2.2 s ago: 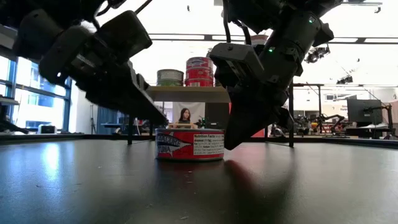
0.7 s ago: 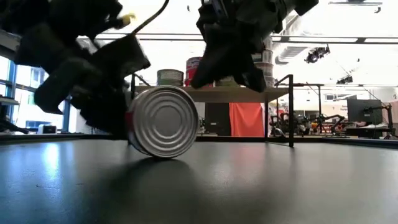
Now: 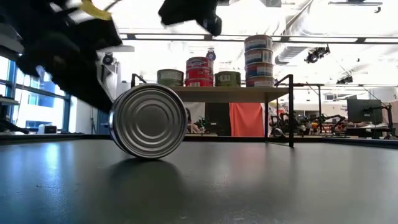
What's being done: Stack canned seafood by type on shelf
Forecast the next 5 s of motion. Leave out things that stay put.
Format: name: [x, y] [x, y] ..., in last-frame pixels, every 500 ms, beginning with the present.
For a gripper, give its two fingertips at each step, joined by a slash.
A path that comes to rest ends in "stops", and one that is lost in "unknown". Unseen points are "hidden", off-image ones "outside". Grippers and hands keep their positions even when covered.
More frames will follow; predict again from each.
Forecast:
red tuna can: [148, 121] [158, 122] [172, 123] [176, 86] [185, 34] [198, 45] [202, 51] [201, 54] stops
left gripper: [113, 114]/[115, 111] [87, 50]/[89, 47] outside outside outside outside outside outside outside outside outside
right gripper: [165, 24]/[160, 14] [160, 75]/[157, 72] [175, 114]/[165, 108] [174, 79]/[173, 72] [187, 29]/[188, 25] [197, 44]/[199, 40] [198, 50]/[201, 46] [193, 48]/[195, 45] [201, 25]/[198, 23] [234, 15]/[228, 12] [276, 21]/[271, 18]

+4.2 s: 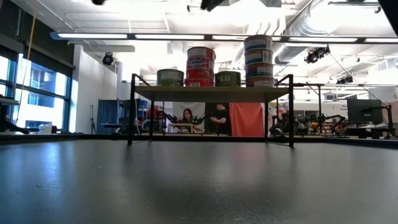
left gripper: outside outside outside [111, 24]/[111, 21] [108, 43]/[108, 40] [108, 43]/[108, 40] [108, 44]/[108, 40] [107, 41]/[107, 38] [101, 28]/[100, 25] [98, 21]/[98, 19] [99, 32]/[99, 29]
right gripper: [208, 11]/[202, 9] [251, 17]/[245, 15] [293, 23]/[289, 21] [328, 23]/[324, 21] [327, 10]/[326, 8] [314, 38]/[313, 36] [308, 65]/[308, 62] [314, 93]/[314, 91] [314, 85]/[314, 83] [316, 45]/[316, 42] [314, 54]/[314, 51]

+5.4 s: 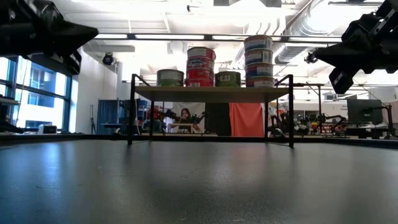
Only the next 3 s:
left gripper: [98, 33]/[98, 30] [97, 50]/[96, 47] stops

